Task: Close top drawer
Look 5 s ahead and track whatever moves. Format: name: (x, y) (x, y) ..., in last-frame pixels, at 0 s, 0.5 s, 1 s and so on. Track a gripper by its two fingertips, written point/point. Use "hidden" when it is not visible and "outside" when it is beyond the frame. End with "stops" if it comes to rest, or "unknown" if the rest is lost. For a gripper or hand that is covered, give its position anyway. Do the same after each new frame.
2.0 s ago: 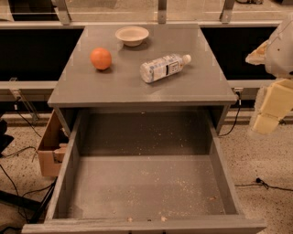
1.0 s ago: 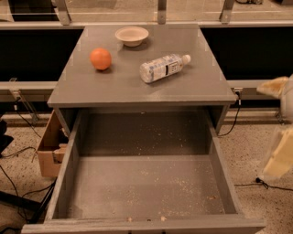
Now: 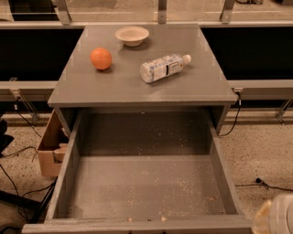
gray drawer with black handle: (144, 171) (144, 171) (144, 171) (144, 171) (144, 171) (144, 170) (145, 170) (144, 163) (144, 159) (144, 155) (144, 149)
white robot gripper with yellow fingers: (253, 227)/(255, 232) outside outside outside outside outside outside (190, 232)/(191, 232) (182, 227)/(183, 231) (178, 218)/(179, 224) (182, 203)/(184, 209)

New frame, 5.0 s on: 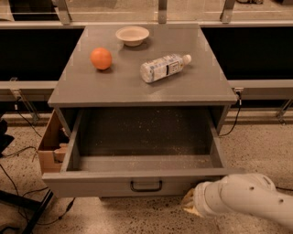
gray drawer with black handle: (144, 149) (144, 138) (144, 131) stops
white robot gripper with yellow fingers: (182, 203)/(184, 209) (189, 189)/(189, 194) (198, 166)/(198, 170) (197, 160)/(197, 164) (195, 154)/(195, 158) (197, 153)/(197, 157) (204, 164)/(204, 168) (210, 169)/(210, 174) (207, 164)/(207, 168) (202, 156)/(202, 160) (198, 152)/(198, 156)

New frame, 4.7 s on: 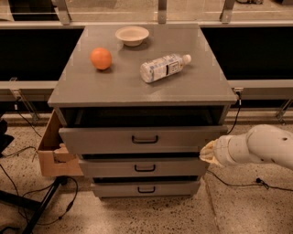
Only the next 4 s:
white robot gripper with yellow fingers: (200, 153)/(200, 158) (197, 151)/(197, 155) (196, 149)/(195, 155) (196, 145)/(197, 162) (197, 136)/(201, 180) (195, 142)/(197, 173) (192, 147)/(193, 167) (202, 149)/(202, 154) (224, 122)/(226, 128)

